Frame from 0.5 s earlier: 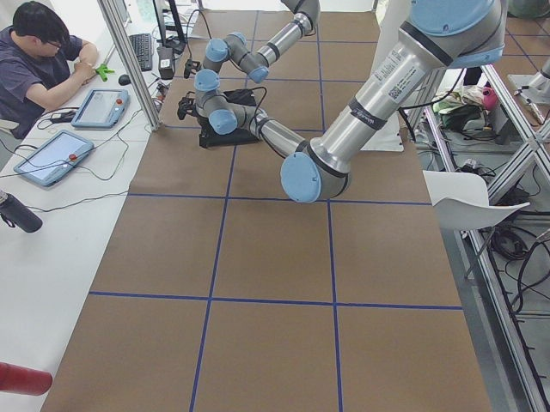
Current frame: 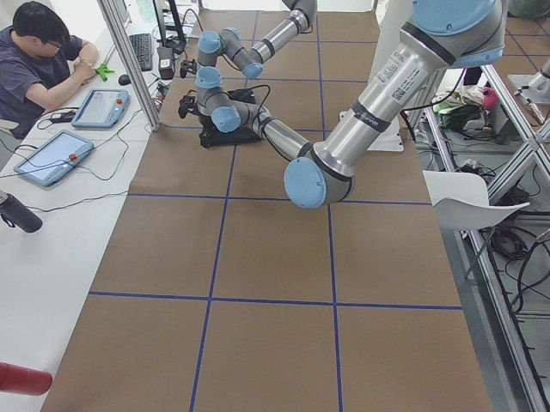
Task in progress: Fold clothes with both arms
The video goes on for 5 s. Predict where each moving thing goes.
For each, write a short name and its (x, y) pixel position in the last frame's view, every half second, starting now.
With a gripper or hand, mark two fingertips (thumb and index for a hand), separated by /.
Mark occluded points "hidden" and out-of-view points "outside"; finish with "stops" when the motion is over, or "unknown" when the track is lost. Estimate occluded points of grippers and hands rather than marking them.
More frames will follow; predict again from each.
hand on the left: (88, 65)/(95, 72) (88, 65)/(95, 72) (88, 65)/(95, 72) (89, 65)/(95, 72) (89, 65)/(95, 72) (89, 65)/(95, 72) (89, 65)/(95, 72) (89, 65)/(95, 72) (94, 66)/(100, 72) (99, 67)/(106, 71) (102, 67)/(109, 71)
robot's left gripper: (207, 147)/(212, 129) (208, 162)/(217, 145) (198, 206)/(213, 188) (210, 258)/(222, 235) (237, 295)/(247, 267) (256, 304)/(267, 274) (272, 309)/(278, 278) (268, 305)/(276, 275) (267, 303)/(275, 273) (267, 304)/(275, 273) (270, 306)/(277, 275)
robot's right gripper: (201, 104)/(202, 101) (215, 93)/(217, 81) (240, 61)/(239, 51) (258, 39)/(254, 30) (272, 24)/(268, 16) (285, 15)/(281, 7) (288, 13)/(286, 7) (291, 10)/(289, 3) stops

